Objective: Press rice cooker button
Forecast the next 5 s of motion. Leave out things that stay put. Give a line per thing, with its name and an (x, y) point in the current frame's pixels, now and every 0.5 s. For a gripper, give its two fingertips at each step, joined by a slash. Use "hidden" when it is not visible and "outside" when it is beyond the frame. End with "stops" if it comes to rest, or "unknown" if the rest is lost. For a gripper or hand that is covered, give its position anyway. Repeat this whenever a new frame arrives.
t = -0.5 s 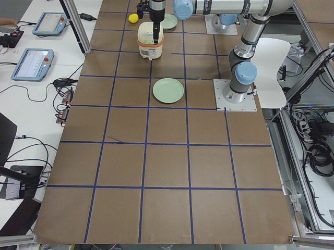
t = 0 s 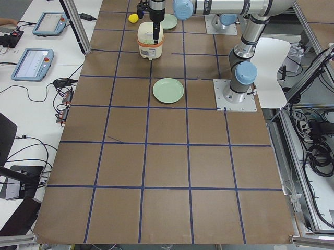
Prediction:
left gripper: outside outside outside (149, 5)/(150, 5) (148, 11)/(149, 11) (147, 16)/(149, 16) (147, 19)/(149, 19) (147, 21)/(149, 21) stops

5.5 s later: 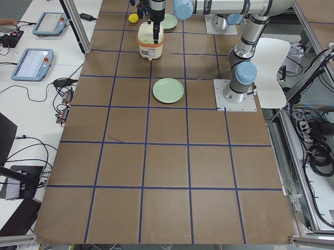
left gripper: (149, 24)/(150, 24) (149, 24)/(150, 24) (149, 24)/(150, 24) (149, 18)/(150, 18) (149, 14)/(150, 14) outside outside outside outside outside outside

